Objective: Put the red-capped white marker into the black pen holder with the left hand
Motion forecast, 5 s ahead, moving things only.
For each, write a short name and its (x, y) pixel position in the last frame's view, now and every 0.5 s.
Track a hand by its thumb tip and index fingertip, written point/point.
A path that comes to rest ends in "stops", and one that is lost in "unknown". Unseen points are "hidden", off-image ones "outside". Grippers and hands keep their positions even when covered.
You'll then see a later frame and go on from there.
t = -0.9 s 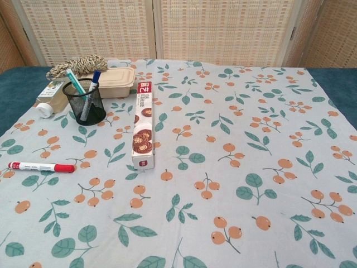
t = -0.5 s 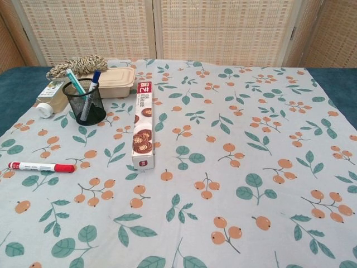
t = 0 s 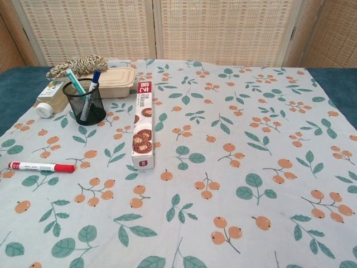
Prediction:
red-capped white marker: (41, 167) (41, 167) (41, 167) (41, 167) (40, 168) (41, 170) (36, 167) (25, 122) (29, 60) (55, 43) (72, 58)
left robot hand: outside (16, 156)/(45, 120) (33, 167)/(55, 137) (41, 178)/(60, 153) (45, 176)/(62, 156) (48, 175)/(59, 162) (45, 171)/(55, 161) (33, 123)/(41, 112) (30, 58)/(36, 44) (53, 40)/(59, 27) (71, 56)/(76, 44)

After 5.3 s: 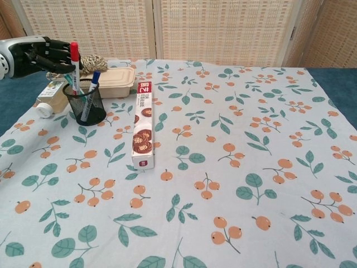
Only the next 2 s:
red-capped white marker: (75, 70) (80, 89) (83, 101) stops
left robot hand: (74, 68)/(79, 57) (78, 70)/(87, 51) (55, 51)/(72, 27) outside outside

